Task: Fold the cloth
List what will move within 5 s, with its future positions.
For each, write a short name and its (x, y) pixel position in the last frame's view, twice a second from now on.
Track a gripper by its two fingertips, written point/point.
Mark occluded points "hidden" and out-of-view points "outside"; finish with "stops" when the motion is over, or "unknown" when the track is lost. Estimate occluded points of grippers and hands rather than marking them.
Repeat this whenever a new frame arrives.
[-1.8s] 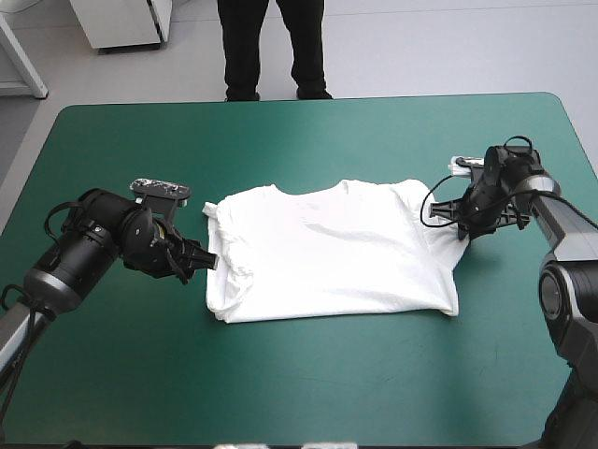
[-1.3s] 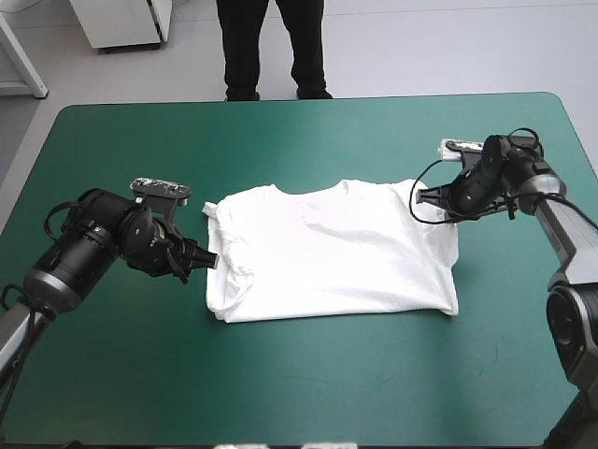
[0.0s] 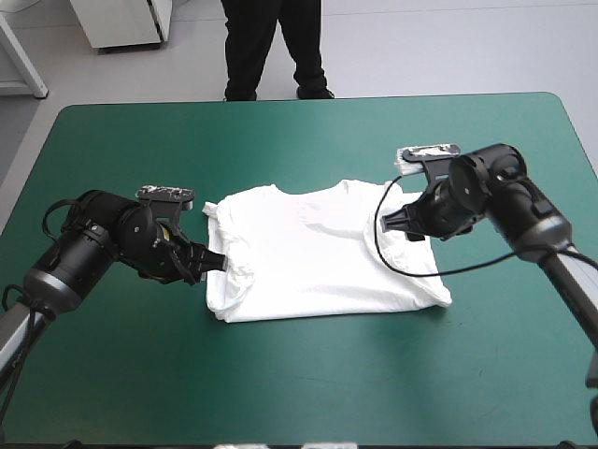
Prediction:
white shirt: (322, 252) (322, 252) (322, 251) (322, 251) (322, 251) (322, 251) (322, 250) (320, 239) (319, 214) (319, 205) (318, 205)
left gripper: (191, 263)/(219, 271) (198, 287)/(231, 294) (207, 309)/(239, 313) (222, 312)/(230, 314) (227, 312)/(231, 313) (227, 312)/(231, 313) (226, 310)/(230, 311) (224, 286)/(228, 287) (230, 218)/(233, 219) (236, 191)/(243, 193) (252, 192)/(261, 194)
right gripper: (408, 237)/(439, 239) (439, 269)/(474, 271) (465, 296)/(503, 298) (462, 295)/(500, 298) (441, 291)/(477, 294) (427, 301)/(456, 302) (431, 306)/(443, 307) (432, 276)/(437, 276) (418, 207)/(423, 208) (399, 185)/(417, 186) (400, 183)/(428, 185)

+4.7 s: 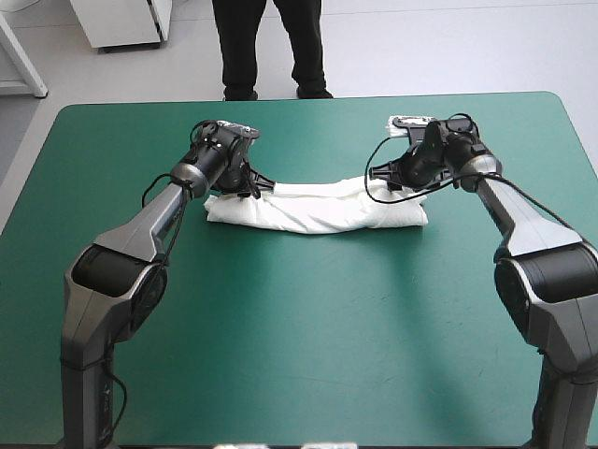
white shirt: (319, 206) (318, 205) (317, 204) (317, 203) (317, 203) (317, 203) (314, 201) (308, 197) (303, 193) (300, 190) (280, 191)
left gripper: (237, 194)/(247, 195) (264, 191)/(272, 192) (291, 188)/(297, 189) (311, 201)/(315, 202) (317, 214)/(320, 215) (317, 214)/(320, 215) (316, 215)/(320, 216) (314, 218)/(318, 219) (313, 220)/(316, 221) (265, 208)/(269, 209) (188, 285)/(191, 287)
right gripper: (392, 189)/(420, 191) (408, 178)/(435, 181) (424, 167)/(451, 171) (444, 164)/(471, 170) (429, 180)/(453, 189) (403, 198)/(426, 209) (390, 197)/(409, 206) (377, 185)/(389, 192) (364, 173)/(370, 177) (359, 168)/(362, 170) (311, 169)/(314, 172)

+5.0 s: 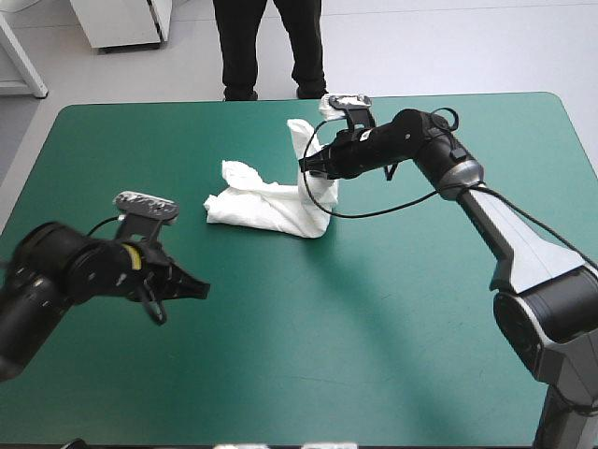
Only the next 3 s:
white shirt: (279, 191) (266, 203) (265, 203) (265, 203) (265, 203) (263, 202) (294, 204)
left gripper: (185, 288)/(189, 290) (138, 313)/(142, 316) (143, 314)/(148, 318) stops
right gripper: (309, 169)/(312, 172) (256, 204)/(261, 209) (268, 201)/(286, 207) (320, 200)/(341, 202) (316, 205)/(332, 208) (309, 213)/(317, 215) (339, 220)/(343, 222)

